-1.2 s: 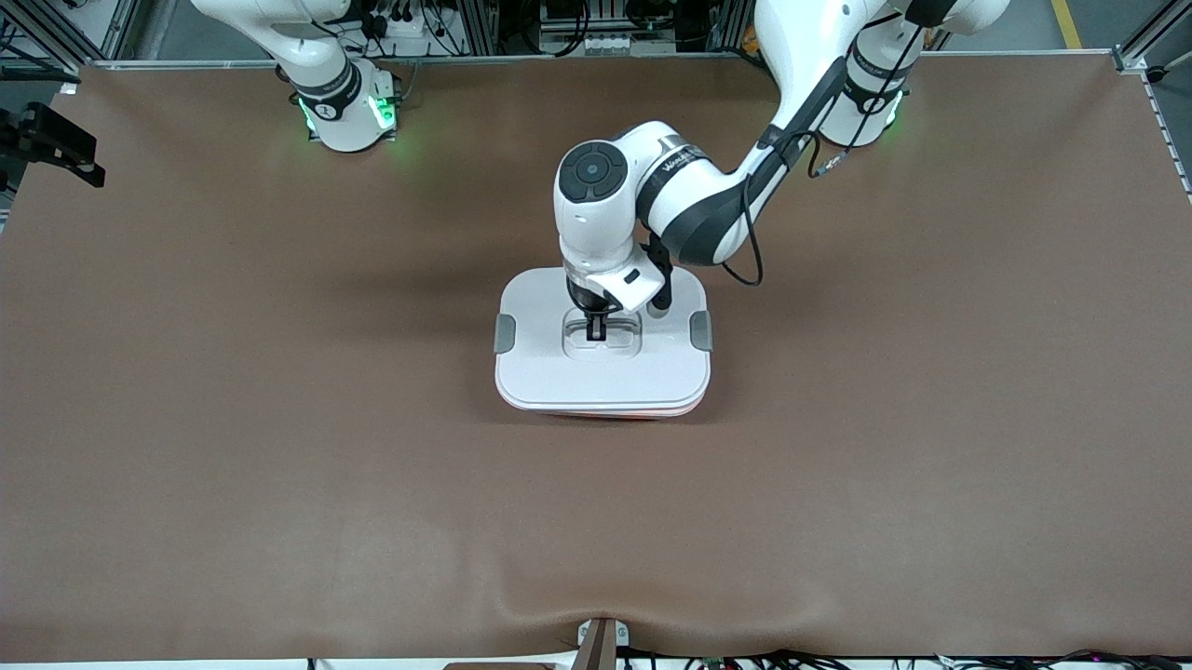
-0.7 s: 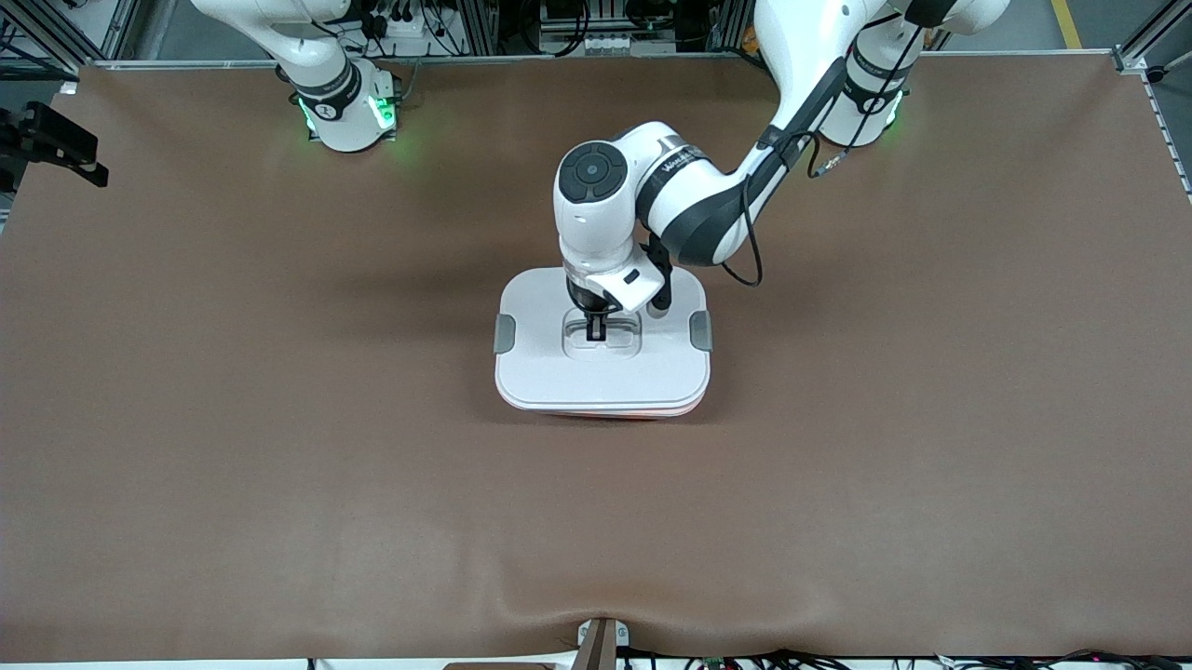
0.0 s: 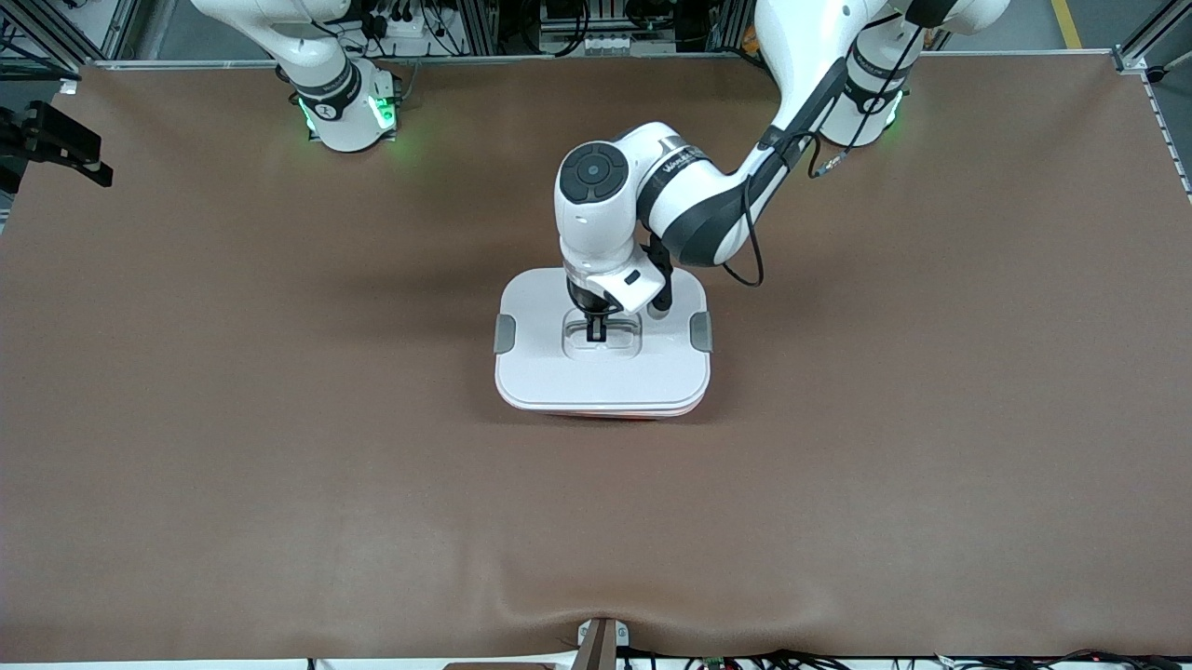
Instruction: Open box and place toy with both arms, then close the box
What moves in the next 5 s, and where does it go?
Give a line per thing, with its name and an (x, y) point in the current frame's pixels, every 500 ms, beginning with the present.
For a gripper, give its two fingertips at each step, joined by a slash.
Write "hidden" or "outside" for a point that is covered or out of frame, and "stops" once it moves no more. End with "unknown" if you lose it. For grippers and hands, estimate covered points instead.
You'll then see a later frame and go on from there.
robot's left gripper: (598, 326)/(598, 322) (598, 326)/(598, 322) (598, 326)/(598, 322) (598, 327)/(598, 323) (599, 328)/(599, 324) (599, 330)/(598, 326) (598, 330)/(598, 326) (598, 336)/(598, 319) (598, 349)/(598, 297) (621, 328)/(627, 272) (702, 312)/(732, 256)

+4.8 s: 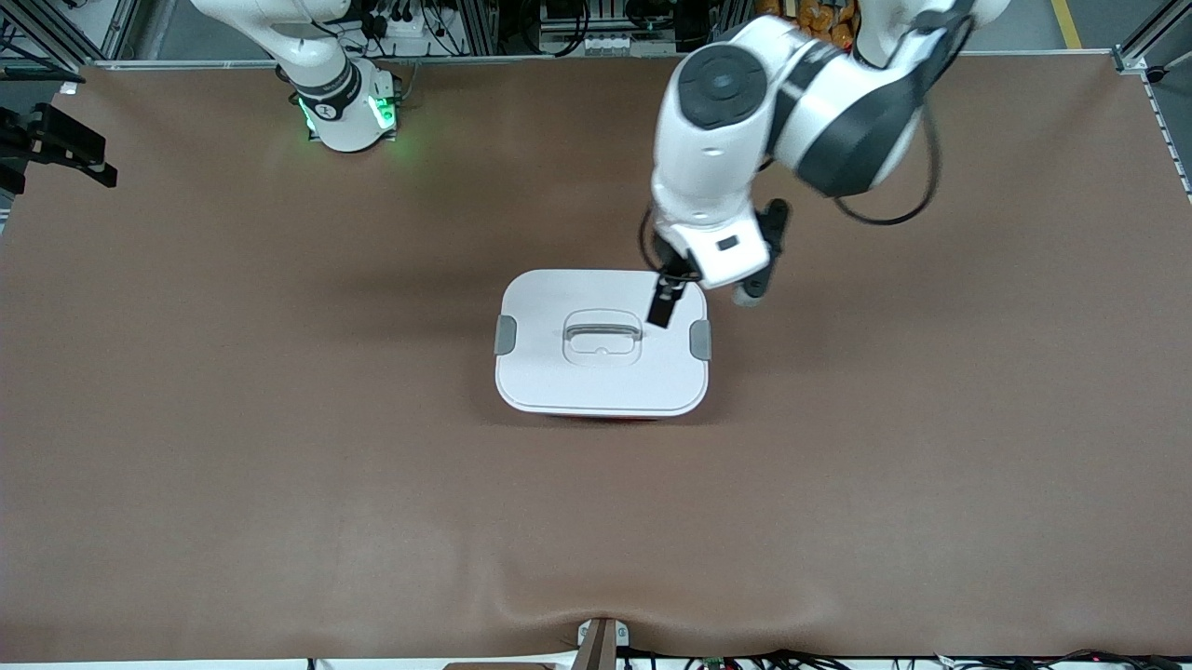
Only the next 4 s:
robot's left gripper: (663, 318)/(683, 261) (771, 324)/(811, 271) (868, 340)/(910, 287) (929, 313)/(980, 264) (997, 280)/(1064, 244) (1033, 233)/(1115, 214) (1016, 188)/(1099, 175) (1016, 186)/(1101, 173) (1027, 183)/(1112, 169)

